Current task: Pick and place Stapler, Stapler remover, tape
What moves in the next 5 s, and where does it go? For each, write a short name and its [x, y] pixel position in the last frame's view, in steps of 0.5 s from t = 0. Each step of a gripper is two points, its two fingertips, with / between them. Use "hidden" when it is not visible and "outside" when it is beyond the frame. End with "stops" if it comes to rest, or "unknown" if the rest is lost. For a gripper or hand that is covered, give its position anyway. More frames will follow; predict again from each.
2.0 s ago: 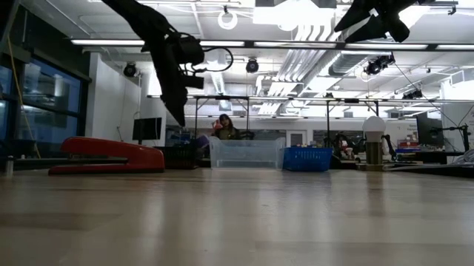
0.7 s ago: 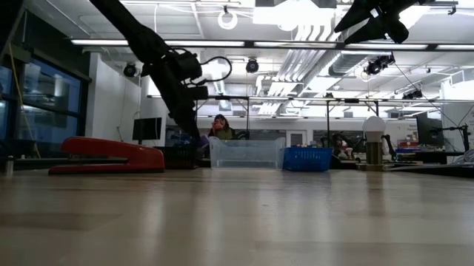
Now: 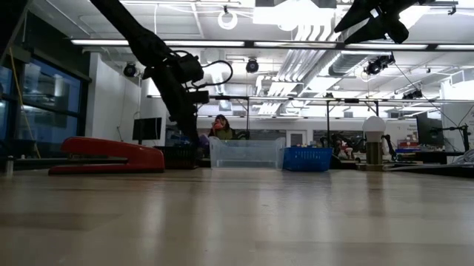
purple tape roll: [200, 143] [198, 134] [177, 134] [180, 136] [181, 137] [185, 140] [184, 140] stops
robot's left gripper: [197, 142]/[197, 143] [197, 135]/[198, 135] [173, 131]/[173, 131] [178, 132]/[178, 132] [179, 134]/[178, 134] [183, 137]/[183, 137] [179, 140]/[179, 140] [180, 139]/[178, 140] [184, 120]/[184, 119] [165, 113]/[167, 110] [164, 109]/[169, 104]

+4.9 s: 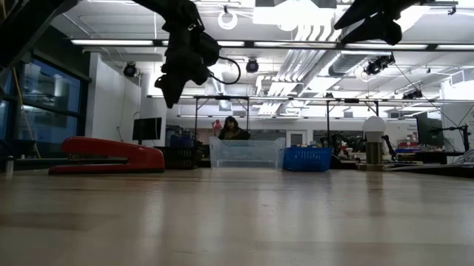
red stapler: [111, 156] [111, 156] [111, 156] [111, 156] [111, 156] [111, 156] [111, 156] [116, 154] [121, 151] [154, 143] [161, 141]
robot's left gripper: [169, 107]/[173, 103] [116, 111]/[120, 107] [93, 123]/[94, 120] [105, 130]/[108, 130] [98, 150]/[101, 150] [74, 180]/[73, 184] [72, 182]/[71, 185] [93, 170]/[93, 169] [89, 169]/[91, 166] [131, 145]/[134, 142] [136, 142]/[138, 139]
robot's right gripper: [335, 31]/[341, 43] [336, 27]/[340, 41] [339, 30]/[342, 43] [340, 33]/[343, 45] stops

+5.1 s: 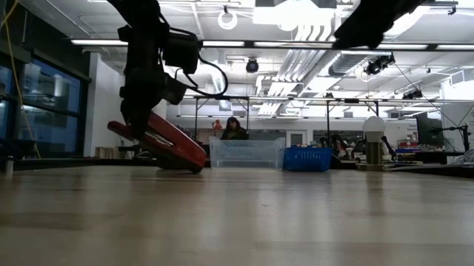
red stapler: [159, 142] [155, 144] [150, 149] [146, 157] [144, 157] [144, 157] [144, 157] [144, 157] [144, 157] [152, 156] [169, 143]
robot's left gripper: [135, 143]/[138, 139] [134, 143]/[137, 139] [113, 163]/[113, 162] [124, 173]/[123, 172] [125, 174]/[119, 174] [126, 174]/[118, 174] [127, 174]/[118, 174] [128, 174]/[117, 174] [126, 174]/[115, 174] [128, 174]/[109, 174] [129, 158]/[113, 161]
robot's right gripper: [336, 37]/[335, 48] [268, 76]/[266, 81] [242, 113]/[242, 115] [221, 137]/[219, 136] [201, 151]/[200, 149] [197, 151]/[200, 149] [186, 163]/[190, 160] [178, 170]/[180, 167] [161, 171]/[166, 169] [170, 175]/[174, 176] [194, 161]/[196, 162]

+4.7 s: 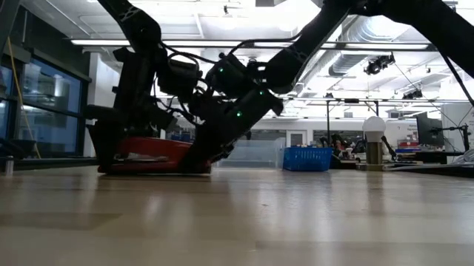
red stapler: [158, 156] [176, 135] [203, 111] [234, 111] [246, 117] [245, 119] [243, 129] [241, 140] [239, 146] [241, 148] [242, 149]
robot's left gripper: [127, 172]/[105, 174] [131, 146]/[117, 149] [147, 122]/[137, 124] [159, 109]/[153, 111] [159, 109]/[153, 111] [164, 82]/[165, 74] [180, 55]/[182, 36] [185, 49]/[187, 32] stops
robot's right gripper: [179, 168]/[181, 171] [201, 149]/[204, 149] [223, 114]/[224, 115] [257, 111]/[258, 110] [267, 115]/[268, 114] [263, 114]/[264, 113] [258, 126]/[259, 125] [255, 137]/[256, 137] [254, 145]/[256, 145] [253, 146]/[256, 146] [255, 137]/[260, 136]

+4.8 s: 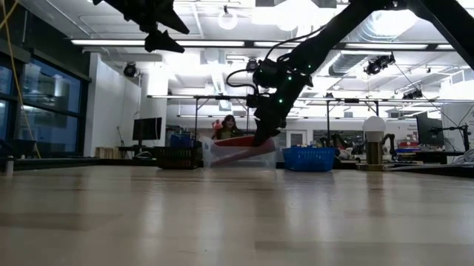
robot's left gripper: [184, 51]/[188, 34] [184, 48]/[187, 30] [166, 40]/[170, 24] [162, 55]/[163, 33] [151, 69]/[150, 44] [147, 90]/[148, 64] [144, 99]/[145, 71] [139, 113]/[144, 88] [139, 114]/[143, 90] [140, 94]/[136, 72] [136, 98]/[127, 74]
robot's right gripper: [253, 146]/[258, 146] [256, 112]/[262, 113] [278, 66]/[284, 73] [298, 60]/[303, 76] [323, 57]/[323, 81] [347, 71]/[342, 97] [356, 64]/[349, 89] [357, 103]/[357, 117] [357, 96]/[356, 115] [364, 89]/[355, 105] [363, 87]/[355, 107]

